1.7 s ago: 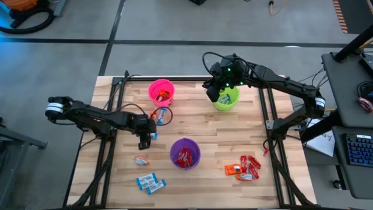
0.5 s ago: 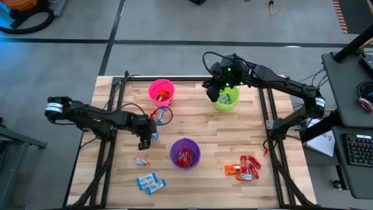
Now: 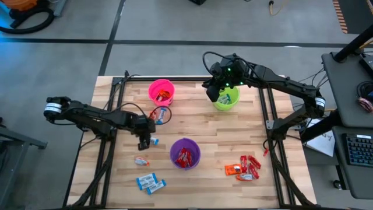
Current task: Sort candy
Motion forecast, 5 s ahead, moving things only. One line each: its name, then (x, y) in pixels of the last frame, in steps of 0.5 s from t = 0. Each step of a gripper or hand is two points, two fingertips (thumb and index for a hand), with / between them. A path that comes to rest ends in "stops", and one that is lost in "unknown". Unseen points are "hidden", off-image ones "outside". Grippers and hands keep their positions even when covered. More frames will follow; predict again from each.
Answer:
blue and white candy bar: (152, 140) (152, 140) (152, 140) (152, 140) (152, 139) (155, 130) (160, 111) (168, 102) (176, 95) (184, 93) (193, 90)
robot's left gripper: (150, 137)/(150, 138) (149, 136)/(150, 142) (148, 138)/(148, 144) (149, 140)/(149, 141) (149, 139)/(149, 140) (153, 135)/(153, 135) (159, 113)/(159, 113) (165, 94)/(165, 94) (171, 94)/(171, 95) (172, 97)/(172, 98) (172, 101)/(174, 106)
robot's right gripper: (202, 85)/(203, 84) (202, 86)/(203, 84) (202, 86)/(203, 84) (202, 86)/(203, 84) (202, 86)/(203, 84) (202, 86)/(203, 84) (194, 85)/(195, 83) (178, 96)/(179, 91) (174, 99)/(177, 94) (176, 98)/(176, 97) (192, 92)/(192, 91)

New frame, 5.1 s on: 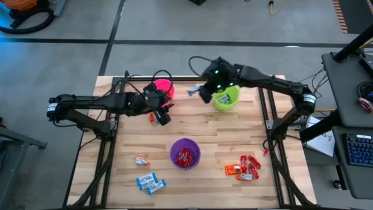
blue and white candy bar: (195, 90) (217, 95) (224, 98) stops
small orange candy: (153, 116) (153, 116) (153, 116) (153, 116) hidden hidden hidden hidden hidden (154, 125) (156, 124)
robot's left gripper: (171, 99)/(173, 104) (169, 91)/(170, 92) (168, 91)/(169, 92) (157, 102)/(158, 103) (150, 121)/(151, 121) (149, 117)/(153, 119) (149, 116)/(155, 120) (150, 119)/(154, 122) (152, 122)/(152, 122) (152, 118)/(152, 118) (149, 117)/(150, 117)
robot's right gripper: (199, 90)/(199, 90) (228, 85)/(228, 84) (231, 86)/(232, 85) (228, 87)/(232, 84) (221, 92)/(225, 89) (220, 92)/(224, 89) (219, 92)/(223, 89) (219, 92)/(223, 89) (219, 92)/(223, 89) (219, 91)/(223, 88) (217, 90)/(221, 87)

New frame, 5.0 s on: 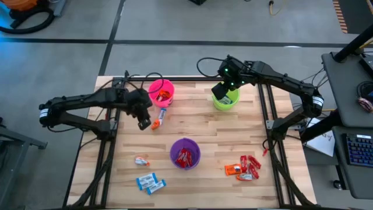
small orange candy: (156, 124) hidden (156, 125) (158, 115) (159, 104) (161, 94) stops
robot's left gripper: (149, 117)/(150, 117) (155, 122)/(159, 126) (154, 123)/(159, 128) (156, 126)/(157, 127) (160, 99)/(160, 100) (157, 89)/(158, 89) (156, 85)/(160, 88) (159, 97)/(162, 101) (158, 106)/(160, 110) (161, 105)/(163, 110) (162, 106)/(163, 110)
robot's right gripper: (217, 90)/(221, 87) (216, 89)/(220, 86) (215, 88)/(219, 85) (215, 88)/(219, 85) (215, 88)/(219, 85) (215, 88)/(219, 85) (215, 90)/(218, 88) (222, 119)/(226, 117) (229, 149)/(234, 144) (236, 172)/(238, 165) (231, 165)/(233, 158)

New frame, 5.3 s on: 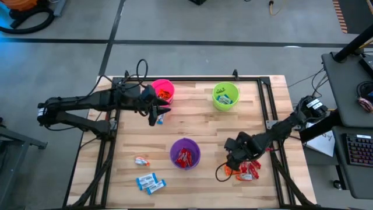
wide orange candy packet: (233, 169) (233, 169) (233, 169) (233, 169) (233, 169) (233, 169) (233, 169) hidden hidden (205, 117) (183, 82)
robot's left gripper: (169, 104)/(170, 109) (167, 104)/(169, 109) (166, 106)/(167, 110) (166, 106)/(167, 111) (165, 107)/(166, 111) (165, 107)/(166, 111) (161, 108)/(162, 113) (153, 103)/(154, 107) (142, 98)/(143, 103) (140, 96)/(142, 100) (139, 92)/(141, 96)
robot's right gripper: (230, 156)/(232, 149) (225, 158)/(228, 152) (226, 162)/(229, 156) (227, 165)/(230, 159) (225, 166)/(228, 161) (226, 168)/(230, 164) (234, 174)/(237, 167) (233, 173)/(235, 169) (229, 166)/(230, 165) (205, 120)/(205, 120) (183, 79)/(183, 79)

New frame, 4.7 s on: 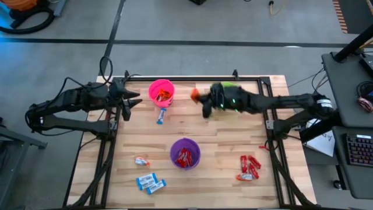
wide orange candy packet: (195, 95) (175, 73) (168, 76) (163, 83) (163, 86) (163, 88) (163, 91) (164, 94) stops
robot's left gripper: (140, 95)/(142, 100) (137, 90)/(140, 93) (137, 88)/(140, 92) (139, 87)/(143, 90) (139, 87)/(143, 90) (137, 90)/(141, 93) (140, 99)/(144, 101) (145, 109)/(148, 112) (160, 121)/(162, 124) (156, 115)/(161, 121) (156, 118)/(161, 122)
robot's right gripper: (195, 97)/(195, 97) (175, 75)/(175, 75) (167, 76)/(168, 76) (163, 85)/(163, 85) (162, 86)/(163, 85) (163, 89)/(165, 86) (167, 93)/(171, 89) (171, 87)/(175, 82) (177, 90)/(181, 84) (179, 89)/(183, 82) (179, 89)/(184, 82)

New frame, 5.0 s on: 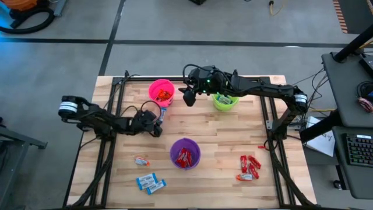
blue and white candy bar: (161, 116) (161, 114) (161, 117) (164, 109) (166, 100) (168, 94) (169, 93) (171, 95) (213, 96) (224, 98) (225, 98)
passerby's hand: outside outside outside outside outside (254, 17)/(257, 20) (194, 21)/(199, 24) (143, 27)/(147, 30) (99, 23)/(104, 25) (27, 24)/(31, 27) outside
robot's left gripper: (156, 118)/(161, 122) (157, 118)/(160, 120) (160, 121)/(160, 121) (162, 119)/(162, 119) (164, 106)/(164, 106) (164, 99)/(164, 99) (164, 99)/(164, 99) (163, 98)/(164, 100) (157, 106)/(159, 110) (154, 107)/(156, 109) (146, 112)/(147, 113)
robot's right gripper: (179, 89)/(184, 82) (180, 88)/(184, 82) (180, 88)/(184, 82) (180, 89)/(184, 83) (175, 89)/(179, 82) (172, 93)/(175, 86) (168, 93)/(170, 88) (170, 92)/(170, 91) (218, 85)/(218, 85) (225, 90)/(227, 89) (218, 89)/(223, 86)

